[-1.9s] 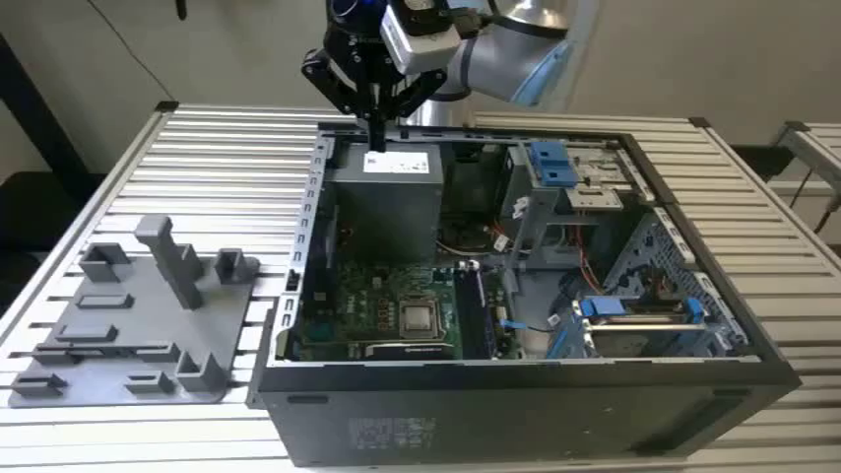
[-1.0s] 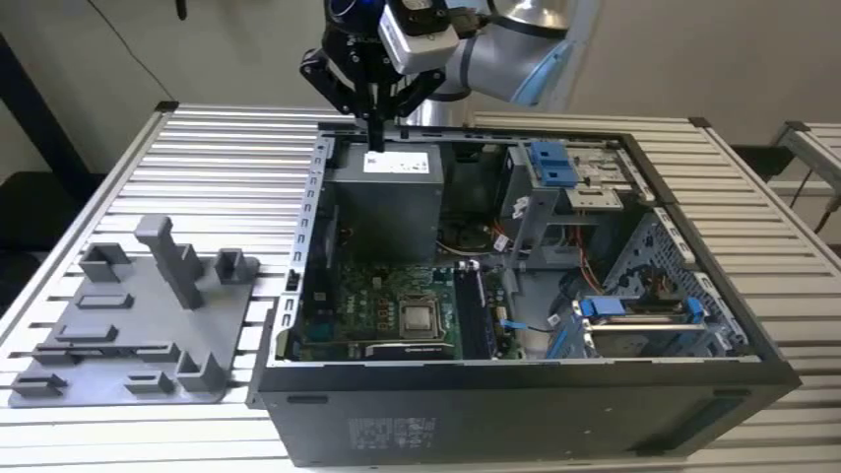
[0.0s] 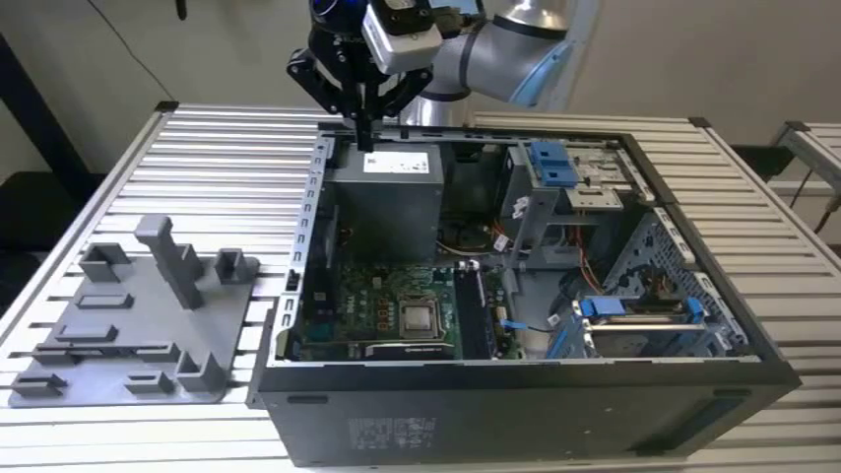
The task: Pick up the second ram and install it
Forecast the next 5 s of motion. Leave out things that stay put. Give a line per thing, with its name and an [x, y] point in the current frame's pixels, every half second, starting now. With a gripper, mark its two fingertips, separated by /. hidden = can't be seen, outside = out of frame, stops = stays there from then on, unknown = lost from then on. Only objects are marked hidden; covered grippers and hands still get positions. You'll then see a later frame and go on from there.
gripper: [366, 146]/[366, 146] [359, 146]/[359, 146] [348, 146]/[347, 146] [339, 146]/[338, 146] [330, 146]/[330, 146] [321, 146]/[321, 146] [313, 146]/[312, 146] [305, 146]/[304, 146] [298, 146]/[297, 146] [291, 146]/[290, 146] [284, 146]/[283, 146]

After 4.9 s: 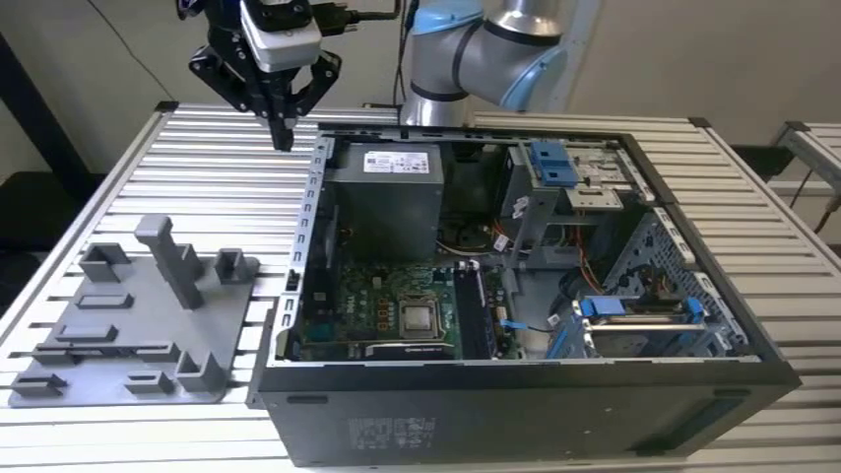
gripper: [285, 146]/[285, 146] [277, 146]/[276, 146] [267, 146]/[266, 146] [257, 146]/[256, 146] [243, 146]/[243, 146] [226, 146]/[225, 146] [209, 146]/[209, 146] [194, 146]/[193, 146] [179, 146]/[179, 146] [164, 146]/[163, 146] [148, 146]/[147, 146]

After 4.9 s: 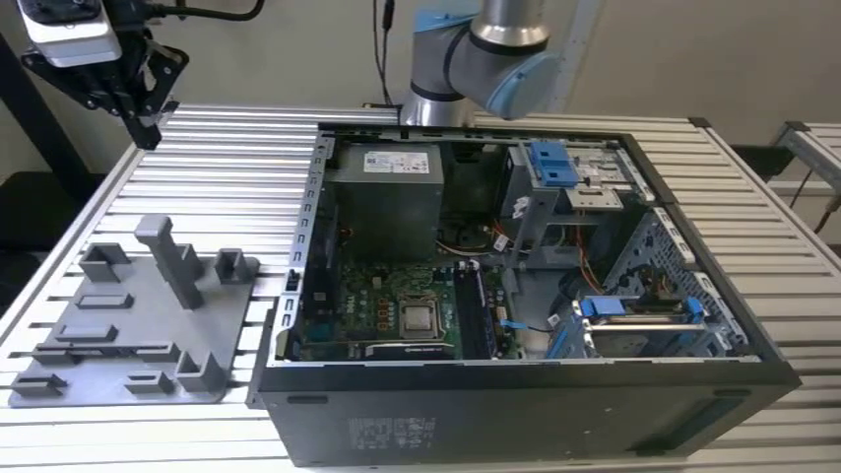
gripper: [151, 146]/[150, 146] [132, 146]/[131, 146] [115, 146]/[114, 146] [98, 146]/[98, 146] [75, 147]/[74, 146] [69, 147]/[68, 147] [69, 148]/[68, 148] [64, 160]/[63, 160] [61, 173]/[60, 173] [65, 183]/[65, 183] [65, 196]/[64, 196]

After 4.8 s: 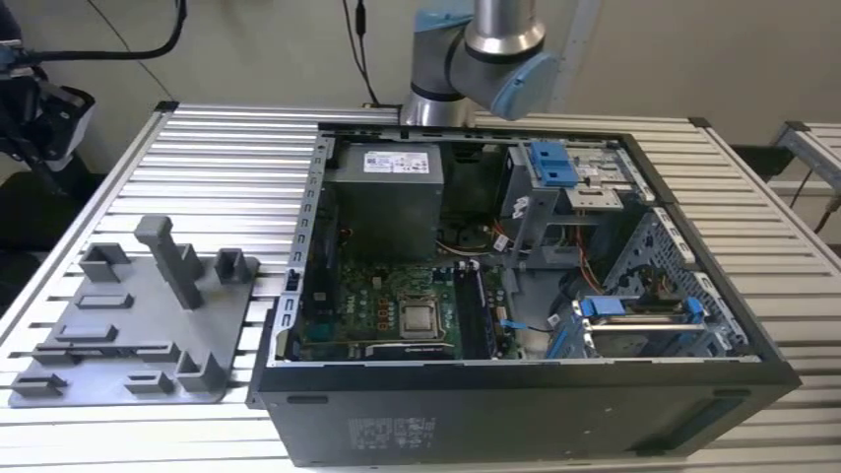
gripper: [66, 190]/[66, 190] [61, 205]/[60, 205] [55, 217]/[54, 217] [54, 219]/[54, 219] [54, 219]/[53, 219] [54, 219]/[53, 219] [54, 219]/[53, 219] [52, 219]/[51, 219] [50, 220]/[49, 220] stops

